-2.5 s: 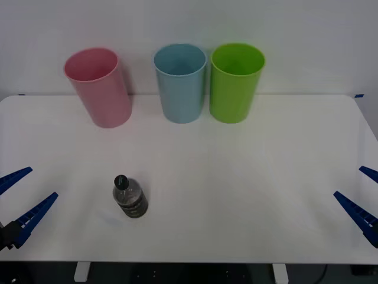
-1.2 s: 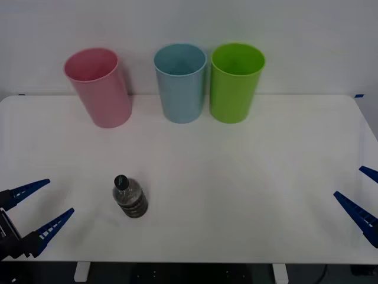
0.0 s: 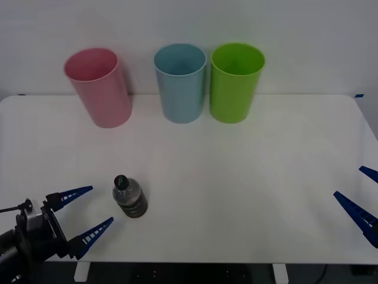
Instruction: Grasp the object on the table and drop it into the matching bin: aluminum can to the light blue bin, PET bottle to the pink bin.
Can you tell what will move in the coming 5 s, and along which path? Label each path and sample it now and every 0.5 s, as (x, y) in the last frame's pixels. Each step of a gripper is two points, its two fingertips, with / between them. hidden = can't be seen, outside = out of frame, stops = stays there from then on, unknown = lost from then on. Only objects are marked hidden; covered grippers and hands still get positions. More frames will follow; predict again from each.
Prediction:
PET bottle with black cap: (131, 198) (131, 198) (131, 198) (131, 198) (132, 199) (129, 199) (118, 189) (102, 169) (79, 139) (52, 101) (45, 70)
robot's left gripper: (110, 216)/(91, 188) (126, 213)/(105, 186) (138, 211)/(116, 185) (146, 208)/(125, 183) (142, 202)/(129, 187) (137, 197)/(133, 193) (128, 189)/(124, 186) (111, 167)/(107, 164) (91, 135)/(86, 134) (55, 99)/(51, 99) (50, 56)/(45, 55)

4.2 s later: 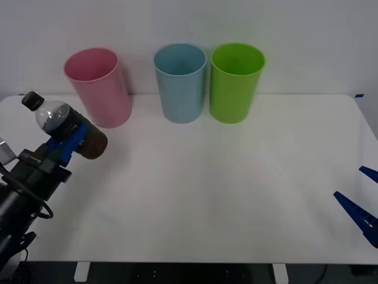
PET bottle with black cap: (68, 127) (42, 84) (49, 61) (59, 40) (67, 25) (73, 31) (89, 63) (106, 94) stops
robot's left gripper: (77, 122)/(73, 122) (50, 78)/(45, 78) (54, 43)/(49, 43) (67, 27)/(61, 27) (71, 21)/(66, 20) (76, 20)/(68, 20) (89, 21)/(55, 22) (83, 35)/(52, 38) (73, 66)/(45, 64) (60, 104)/(37, 95) (46, 144)/(25, 126)

